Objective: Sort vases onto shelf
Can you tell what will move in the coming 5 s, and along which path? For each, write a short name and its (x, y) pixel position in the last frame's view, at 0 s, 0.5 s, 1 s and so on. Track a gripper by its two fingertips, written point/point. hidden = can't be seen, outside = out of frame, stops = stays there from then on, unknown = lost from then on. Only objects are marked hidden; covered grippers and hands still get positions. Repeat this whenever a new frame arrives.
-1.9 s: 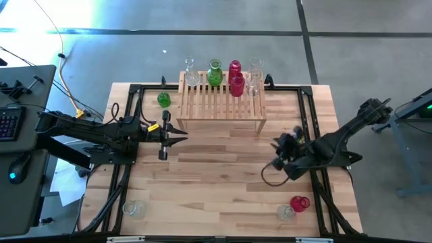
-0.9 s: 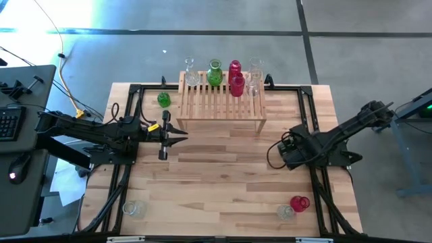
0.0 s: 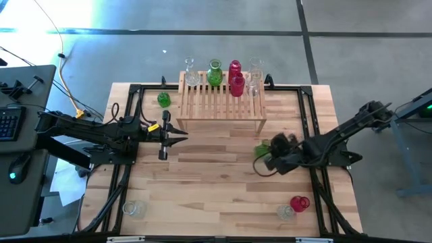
small green vase: (263, 150) (244, 150) (244, 150) (244, 148) (236, 144) (231, 144) stops
robot's left gripper: (188, 135)/(188, 138) (188, 135)/(188, 138) (188, 135)/(188, 138) (188, 135)/(188, 138) (188, 135)/(188, 138) (188, 135)/(188, 138) (189, 138)/(189, 141) (206, 151)/(206, 154) (216, 142)/(218, 148) (224, 137)/(230, 147) (228, 135)/(232, 144)
robot's right gripper: (266, 149)/(267, 148) (241, 158)/(242, 157) (248, 158)/(253, 152) (241, 153)/(248, 147) (233, 148)/(239, 143) (226, 146)/(226, 145) (223, 163)/(223, 160) (236, 166)/(236, 165) (246, 167)/(246, 167) stops

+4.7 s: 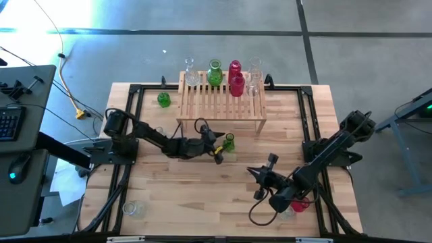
small green vase: (229, 142) (229, 143) (230, 146) (231, 148) (232, 150) (236, 153) (237, 153) (225, 143) (213, 99) (216, 88) (216, 85)
robot's left gripper: (225, 135)/(230, 143) (229, 135)/(233, 144) (231, 138)/(233, 145) (233, 140)/(233, 145) (233, 143)/(234, 151) (240, 148)/(240, 156) (240, 148)/(240, 152) (228, 136)/(229, 141) (214, 91)/(216, 95) (217, 77)/(220, 81) (216, 77)/(219, 80)

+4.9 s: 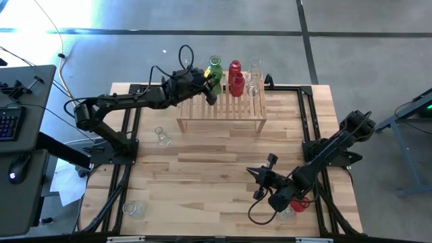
small green vase: (215, 84) (217, 86) (216, 87) (215, 89) (215, 91) (214, 93) (214, 93) (213, 94) (214, 92) (214, 90) (214, 87)
robot's left gripper: (216, 76)/(219, 79) (216, 77)/(220, 82) (216, 78)/(219, 82) (215, 77)/(219, 83) (213, 87)/(216, 93) (212, 84)/(214, 88) (210, 82)/(214, 87) (204, 81)/(207, 86) (212, 101)/(212, 101) (215, 98)/(215, 98) (207, 96)/(207, 96)

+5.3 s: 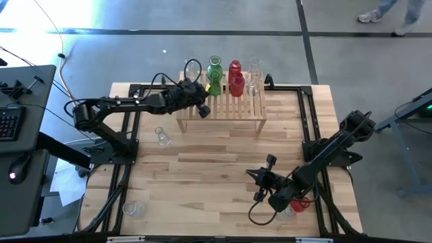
robot's left gripper: (209, 94)/(209, 94) (207, 109)/(207, 109) (184, 153)/(184, 153) (166, 151)/(166, 152) (153, 173)/(152, 177) (143, 187)/(141, 194) (139, 201)/(136, 209) (134, 202)/(132, 210) (131, 197)/(129, 204) (128, 197)/(126, 205) (125, 196)/(123, 204)
robot's right gripper: (246, 171)/(246, 171) (246, 171)/(246, 171) (239, 169)/(239, 169) (233, 172)/(233, 172) (233, 172)/(233, 172) (233, 172)/(233, 172) (233, 172)/(233, 172) (234, 176)/(234, 176) stops

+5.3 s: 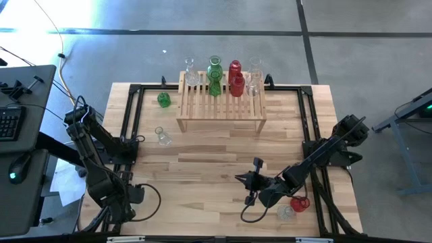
robot's left gripper: (125, 196)/(123, 204) (134, 192)/(132, 199) (131, 186)/(130, 192) (125, 187)/(124, 194) (125, 190)/(123, 196) (126, 193)/(124, 199) (126, 196)/(125, 202) (129, 201)/(128, 202) (140, 196)/(140, 196) (147, 191)/(147, 191) (164, 180)/(164, 180)

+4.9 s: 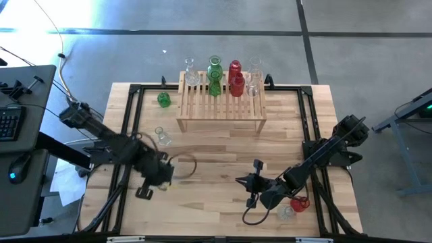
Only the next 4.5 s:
clear glass vase: (163, 182) (182, 166) (186, 167) (187, 171) (188, 171) stops
robot's left gripper: (160, 183)/(160, 183) (175, 167)/(175, 167) (181, 164)/(181, 164) (182, 166)/(182, 166) (186, 163)/(185, 165) (185, 159)/(184, 162) (180, 159)/(179, 163) (169, 177)/(168, 181) (177, 175)/(178, 181) (182, 165)/(185, 176)

